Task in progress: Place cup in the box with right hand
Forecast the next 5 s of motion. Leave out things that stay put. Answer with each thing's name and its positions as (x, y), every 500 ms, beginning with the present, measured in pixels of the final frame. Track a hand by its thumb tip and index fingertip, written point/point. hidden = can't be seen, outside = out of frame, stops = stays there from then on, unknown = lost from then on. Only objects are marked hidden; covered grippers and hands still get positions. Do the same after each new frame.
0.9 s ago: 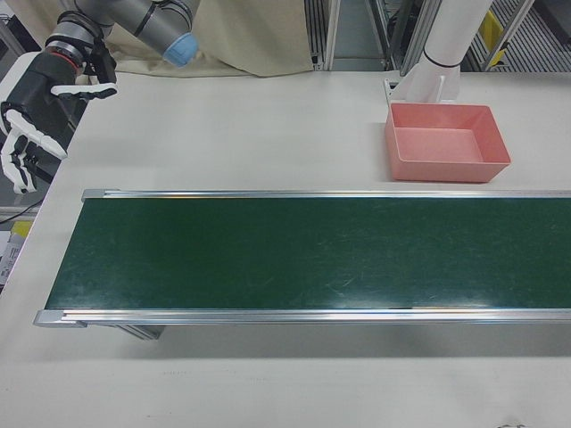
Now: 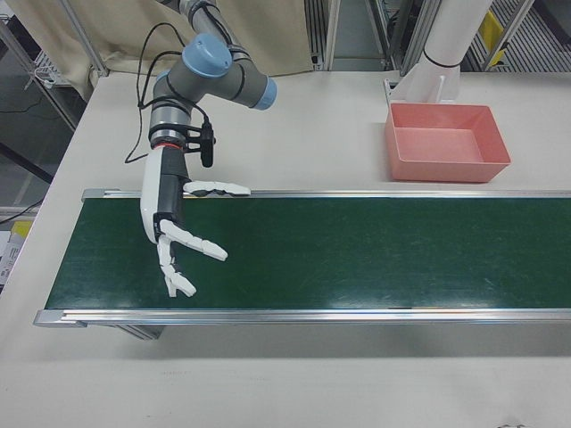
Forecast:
blue plastic cup: hidden hidden hidden hidden hidden (534, 247) (492, 247) (440, 247) (384, 246) (371, 225) (387, 191)
five-fingered robot hand: (250, 192)/(227, 257) (308, 197)/(291, 264) (351, 203)/(340, 272) (358, 211)/(345, 280) (360, 215)/(348, 286) (360, 216)/(349, 288) (366, 212)/(358, 284) (373, 209)/(368, 280) (376, 215)/(370, 280) (386, 197)/(385, 257) (400, 166)/(409, 220)

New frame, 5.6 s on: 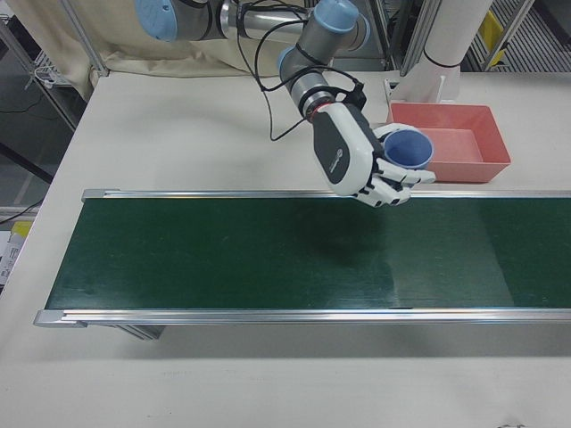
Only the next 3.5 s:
blue plastic cup: (404, 154) (453, 98) (457, 102) (447, 126) (437, 149) (435, 153) stops
five-fingered robot hand: (416, 130)/(434, 178) (458, 77)/(483, 115) (468, 61)/(494, 103) (470, 57)/(494, 107) (471, 53)/(493, 111) (412, 62)/(421, 127) (339, 74)/(331, 146) (272, 86)/(248, 164)

